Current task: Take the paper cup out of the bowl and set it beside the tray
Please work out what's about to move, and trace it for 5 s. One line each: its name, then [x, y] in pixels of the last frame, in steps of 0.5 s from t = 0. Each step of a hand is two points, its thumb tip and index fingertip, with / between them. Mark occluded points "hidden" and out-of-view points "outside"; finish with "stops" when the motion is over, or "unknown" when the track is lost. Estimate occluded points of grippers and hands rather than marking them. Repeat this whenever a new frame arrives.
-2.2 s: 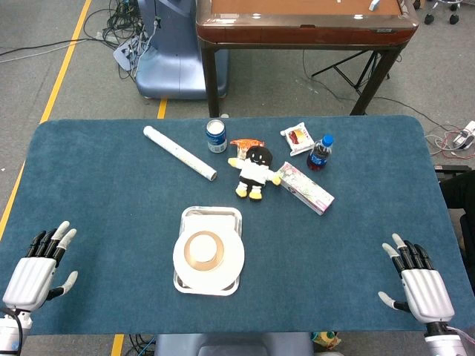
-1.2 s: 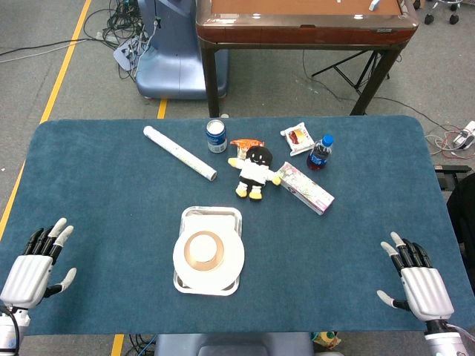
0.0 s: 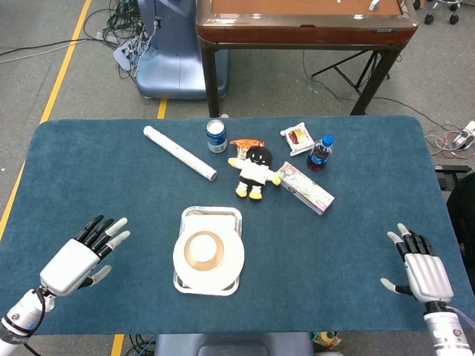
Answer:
left robot hand: [110, 267]/[128, 233] [128, 276]/[150, 250] [148, 266]/[171, 243] [163, 276]/[186, 254] [174, 273]/[196, 251] [179, 271]/[201, 251] [185, 273]/[206, 253] [188, 273]/[206, 255] [191, 272]/[204, 258] [193, 271]/[202, 260] [194, 272]/[201, 261]
right robot hand: [382, 280]/[389, 233] [384, 278]/[390, 231] [386, 277]/[393, 231] [386, 277]/[393, 231] [388, 278]/[396, 231] [390, 277]/[398, 230] [391, 277]/[400, 230] stops

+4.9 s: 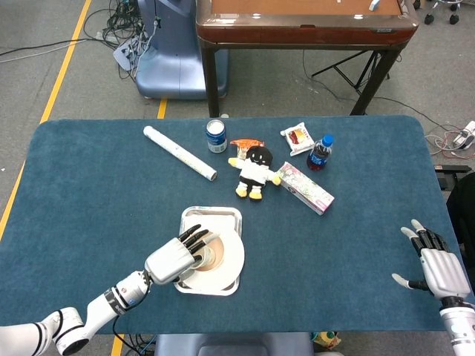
white paper cup: [199, 255] [195, 257] [187, 251] [176, 244] [167, 238] [163, 234] [160, 233] stops
left robot hand: [194, 271]/[201, 261] [194, 272]/[200, 261] [187, 266]/[193, 255] [178, 258]/[184, 247] [171, 251]/[177, 240] [166, 248]/[172, 236] [164, 247]/[170, 235] [162, 246]/[169, 233] [155, 247]/[165, 231] [140, 247]/[154, 223] [106, 245]/[119, 209]
right robot hand: [393, 275]/[402, 228] [393, 274]/[402, 228] [392, 274]/[401, 228] [391, 274]/[399, 228] [390, 274]/[399, 228] [389, 274]/[398, 228] [389, 274]/[397, 228] [388, 274]/[396, 228] [387, 274]/[395, 229] [386, 275]/[393, 230] [384, 278]/[391, 231]

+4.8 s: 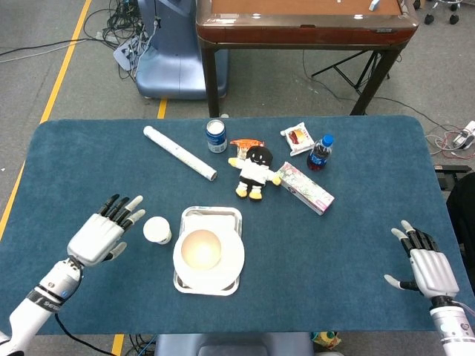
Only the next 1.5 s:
left robot hand: [125, 244]/[144, 212] [78, 246]/[82, 204] [54, 253]/[47, 211] [57, 254]/[50, 212]

